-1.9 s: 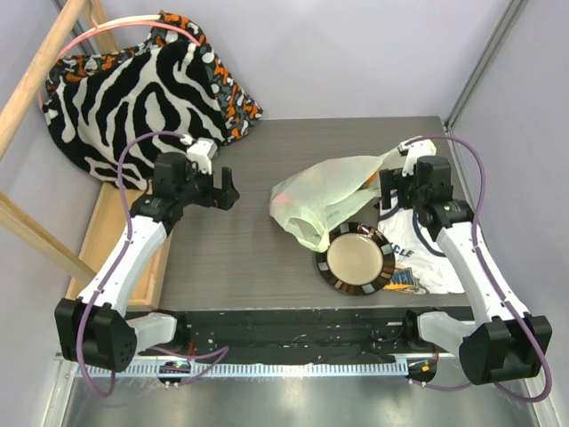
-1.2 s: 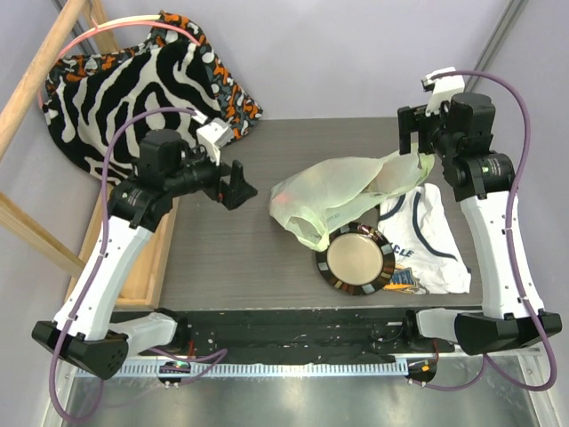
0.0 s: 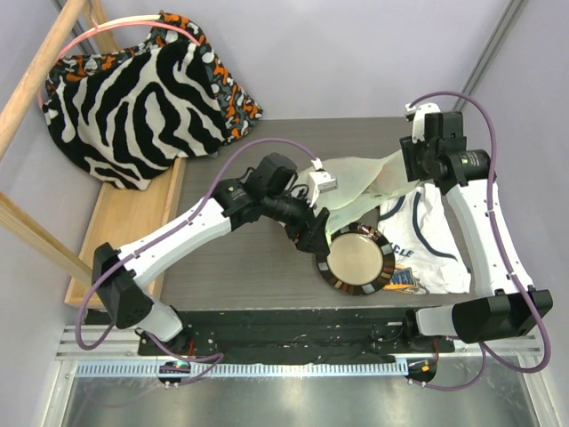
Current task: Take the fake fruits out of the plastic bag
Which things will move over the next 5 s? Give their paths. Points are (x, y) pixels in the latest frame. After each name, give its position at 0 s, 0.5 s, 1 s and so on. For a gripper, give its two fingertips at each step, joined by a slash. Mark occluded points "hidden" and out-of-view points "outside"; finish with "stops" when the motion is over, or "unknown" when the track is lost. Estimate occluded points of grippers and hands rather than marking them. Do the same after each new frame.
light green plastic bag: (342, 196) (323, 165) (326, 136) (326, 176) (328, 180) (325, 183) (320, 187) (320, 185) (320, 183) (327, 171) (327, 173)
robot's left gripper: (321, 236)/(330, 251) (272, 116)/(272, 116) (261, 87)/(262, 88) (266, 196)/(267, 196) (270, 198)/(271, 198) (270, 181)/(270, 182) (272, 176)/(272, 176) (274, 176)/(274, 176) stops
robot's right gripper: (413, 170)/(428, 166) (391, 104)/(391, 104) (399, 64)/(399, 64) (390, 198)/(411, 192) (383, 151)/(404, 135) (323, 174)/(323, 174) (336, 232)/(337, 231) (331, 191)/(331, 190) (333, 186)/(340, 173) (354, 174)/(359, 159) (359, 192)/(364, 174)

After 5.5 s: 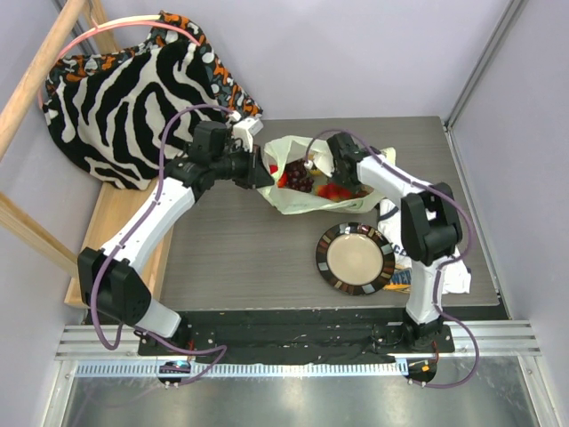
light green plastic bag: (327, 174) (326, 172) (325, 172) (325, 172) (324, 174) (325, 177) (321, 185) (316, 192) (309, 195) (307, 201) (307, 201)
bunch of red lychees: (340, 189) (326, 212) (346, 254) (359, 250) (364, 251) stops
red apple: (278, 176) (277, 177) (276, 177) (276, 178) (276, 179) (275, 179) (276, 189) (276, 200) (277, 199) (275, 196) (288, 180)
orange: hidden (366, 171) (366, 171) (366, 171) hidden (365, 172) (362, 174) hidden (354, 169) (348, 173) (339, 179)
bunch of dark purple grapes: (298, 176) (298, 176) (298, 176) (298, 176) (298, 176) (297, 177) (297, 183) (298, 188) (297, 188) (293, 189) hidden
robot's left gripper: (273, 180)/(274, 181) (276, 165)/(277, 165) (272, 163)/(273, 163) (272, 165)/(273, 165) (272, 170)/(273, 170) (272, 178)/(273, 178) (262, 200)/(262, 200) (257, 202)/(257, 202) (253, 204)/(253, 204) stops
robot's right gripper: (354, 186)/(354, 186) (322, 184)/(322, 183) (363, 254)/(363, 253) (375, 241)/(375, 241) (353, 231)/(366, 203) (325, 198)/(332, 185) (337, 204)/(342, 196) (304, 193)/(314, 181) (274, 208)/(290, 194) (265, 203)/(275, 192) (287, 181)/(298, 164)

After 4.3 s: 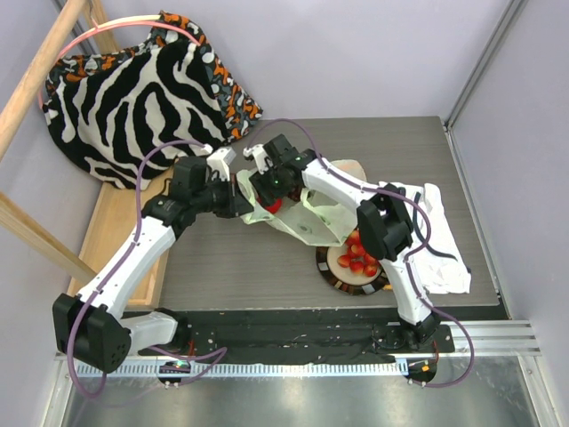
light green plastic bag: (307, 201) (307, 201) (306, 194) (305, 186) (306, 184) (307, 186) (307, 187) (309, 185) (314, 180) (313, 180) (311, 176)
red apple: (270, 201) (284, 185) (313, 218) (337, 248) (339, 237) stops
orange: (350, 171) (342, 177) (338, 177) (338, 176) (338, 176) hidden hidden hidden (342, 180) (341, 181) hidden
robot's left gripper: (252, 207)/(252, 207) (251, 203)/(251, 203) (253, 193)/(253, 193) (253, 188)/(253, 189) (253, 188)/(253, 188) (259, 190)/(259, 190) (260, 183)/(260, 183) (255, 202)/(256, 202) (268, 208)/(268, 208) (273, 201)/(273, 201) (275, 200)/(276, 200)
robot's right gripper: (264, 204)/(274, 195) (280, 186)/(291, 172) (329, 253)/(330, 233) (334, 253)/(334, 234) (340, 245)/(340, 225) (290, 189)/(296, 166) (278, 205)/(282, 200) (345, 169)/(354, 160) (336, 185)/(347, 173) (313, 175)/(329, 163) (301, 164)/(315, 155)

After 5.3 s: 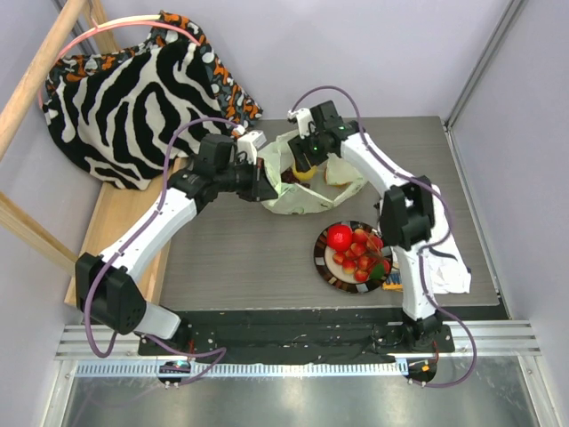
yellow lemon: (304, 169) (312, 177) (328, 244) (329, 260) (325, 256) (329, 264) stops
orange: (337, 175) hidden hidden hidden hidden hidden hidden hidden (326, 173) (325, 166) (321, 175)
robot's left gripper: (277, 195)/(277, 195) (277, 192)/(277, 192) (276, 191)/(276, 191) (275, 191)/(275, 191) (275, 191)/(275, 191) (275, 191)/(275, 191) (277, 198)/(277, 198) (274, 226)/(274, 226) (274, 226)/(275, 226) (278, 219)/(278, 219) (280, 205)/(280, 205)
robot's right gripper: (298, 169)/(311, 160) (313, 184)/(322, 166) (345, 282)/(344, 261) (326, 260)/(326, 240) (329, 260)/(329, 234) (331, 217)/(334, 202) (313, 192)/(315, 187) (337, 195)/(344, 185) (330, 181)/(346, 164) (323, 167)/(335, 156) (320, 173)/(332, 159)

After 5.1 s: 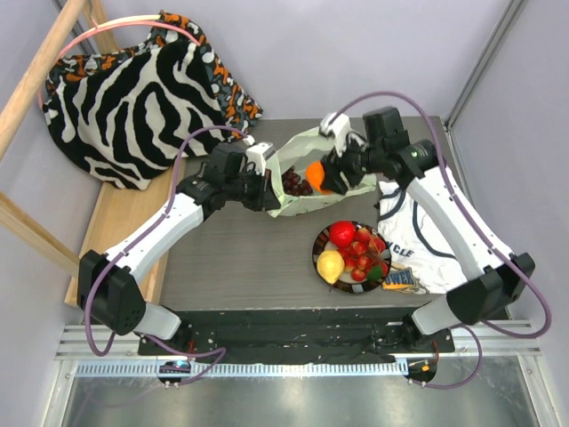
light green plastic bag: (320, 173) (321, 170) (321, 170) (321, 170) (321, 171) (320, 173) (314, 178) (312, 187) (311, 187) (311, 183) (317, 181)
orange: (320, 176) (350, 265) (349, 280) stops
robot's left gripper: (280, 205)/(280, 205) (279, 200)/(279, 200) (280, 196)/(281, 196) (281, 197)/(281, 197) (282, 198)/(282, 198) (280, 203)/(280, 203) (271, 223)/(271, 223) (263, 233)/(264, 234) (262, 236)/(262, 236) (263, 215)/(263, 215) (271, 209)/(272, 209)
robot's right gripper: (323, 187)/(333, 171) (362, 278)/(360, 256) (357, 292)/(353, 272) (353, 289)/(351, 269) (356, 287)/(357, 256) (326, 222)/(341, 192) (313, 199)/(324, 188) (298, 200)/(316, 184) (288, 194)/(305, 178) (297, 185)/(298, 184) (311, 189)/(312, 187)

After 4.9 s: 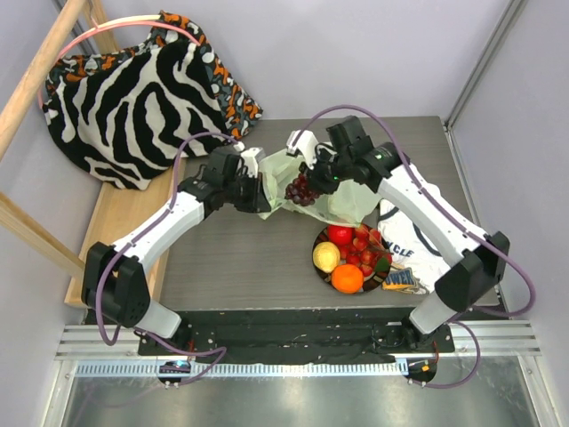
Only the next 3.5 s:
light green plastic bag: (317, 186) (312, 153) (290, 145) stops
bunch of dark purple grapes: (302, 189) (319, 173) (345, 214) (348, 234) (353, 248) (358, 256) stops
robot's left gripper: (270, 208)/(271, 208) (263, 135)/(263, 135) (241, 162)/(242, 162) (247, 178)/(248, 178) (250, 177)/(250, 177) (251, 176)/(252, 176) (237, 179)/(263, 178) (181, 172)/(216, 177)
robot's right gripper: (309, 187)/(310, 184) (330, 175)/(331, 172) (353, 205)/(355, 202) (355, 224)/(357, 222) (360, 246)/(361, 243) (361, 245)/(369, 227) (368, 191)/(399, 174) (391, 177)/(425, 175)

